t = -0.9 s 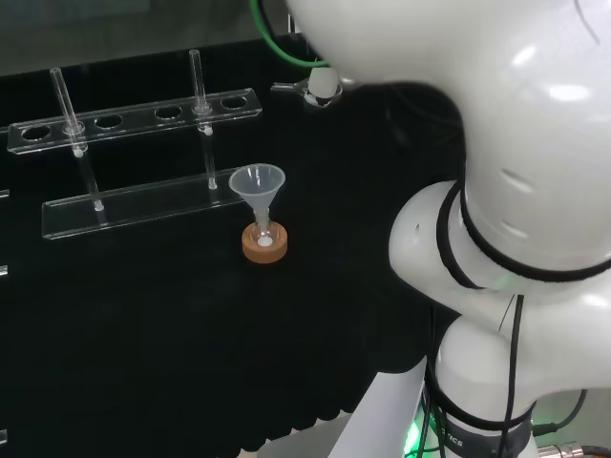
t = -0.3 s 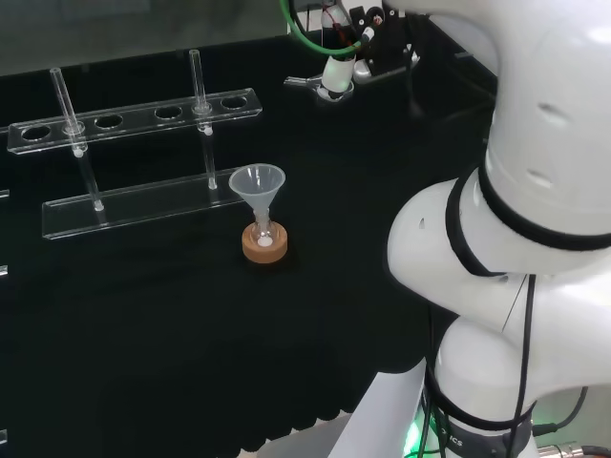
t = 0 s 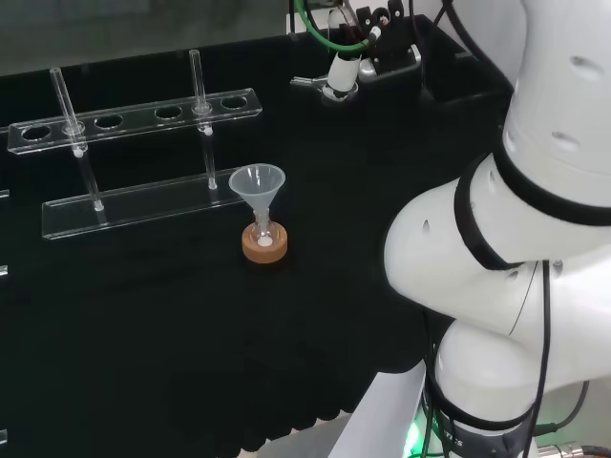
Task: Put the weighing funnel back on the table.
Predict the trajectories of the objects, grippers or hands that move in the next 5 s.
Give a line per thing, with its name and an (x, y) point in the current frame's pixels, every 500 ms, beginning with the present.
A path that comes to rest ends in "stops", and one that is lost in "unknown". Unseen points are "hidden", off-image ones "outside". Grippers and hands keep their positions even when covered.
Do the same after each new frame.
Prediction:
clear glass weighing funnel: (328, 88) (328, 81) (341, 99) (351, 121) (345, 140) (338, 151) (334, 154) (329, 158) stops
robot's hand: (343, 89) (340, 79) (355, 104) (368, 126) (359, 143) (349, 153) (345, 160) (340, 161) (340, 163) (326, 145) (328, 129)

